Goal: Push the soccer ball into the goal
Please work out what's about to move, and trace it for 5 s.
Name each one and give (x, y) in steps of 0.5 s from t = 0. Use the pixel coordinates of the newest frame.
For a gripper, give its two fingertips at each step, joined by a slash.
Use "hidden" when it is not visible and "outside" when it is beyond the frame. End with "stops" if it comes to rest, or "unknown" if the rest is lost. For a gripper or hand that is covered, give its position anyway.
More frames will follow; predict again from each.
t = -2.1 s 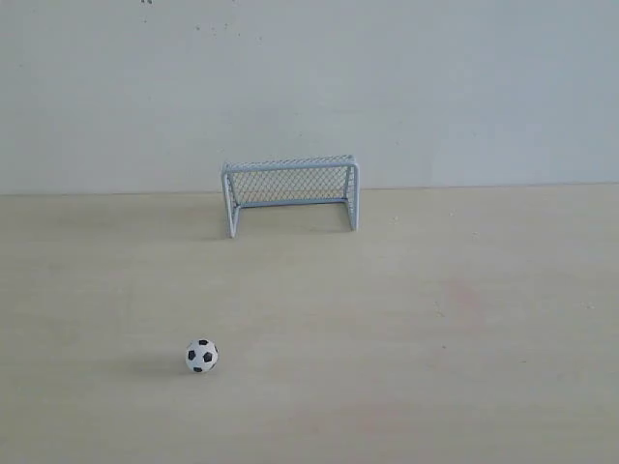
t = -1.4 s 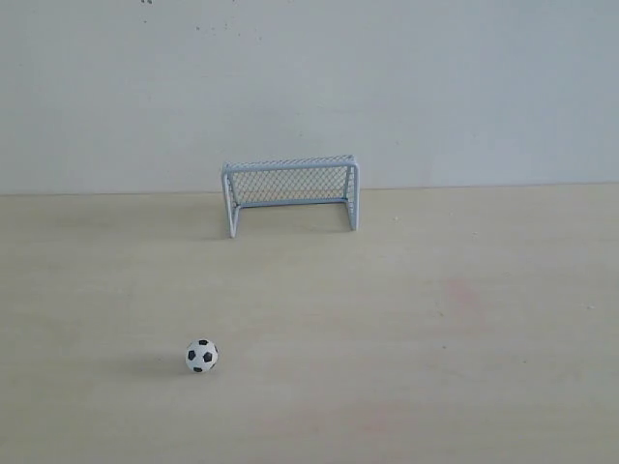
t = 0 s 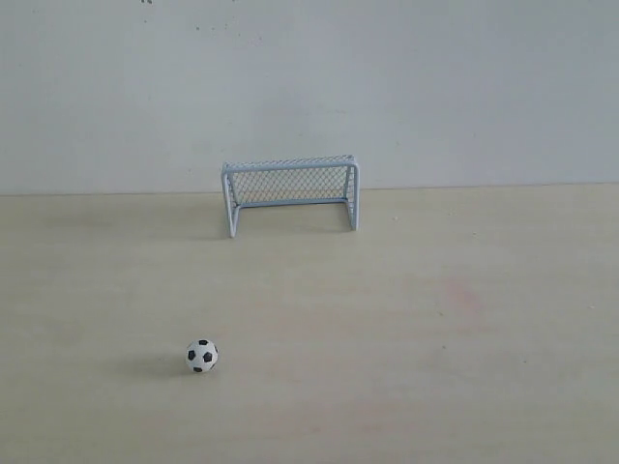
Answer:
robot's left gripper: outside outside outside outside (76, 369)/(73, 373) (114, 371)/(112, 375) (127, 375)/(124, 379) (163, 399)/(160, 403) (176, 387)/(173, 391) stops

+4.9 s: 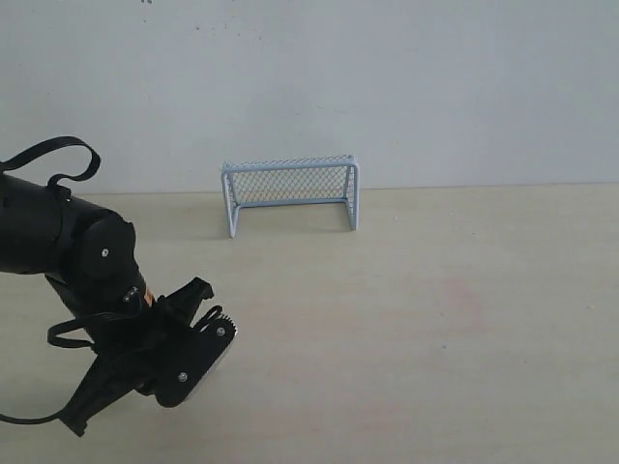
black and white soccer ball: hidden (274, 282) (342, 212) (341, 210) (341, 222) (338, 239) (333, 263) (322, 285) (299, 310) (267, 338) (229, 391)
robot's left gripper: (174, 390)/(171, 393) (256, 163)/(256, 167) outside (85, 113)/(88, 119) outside outside outside outside outside outside outside

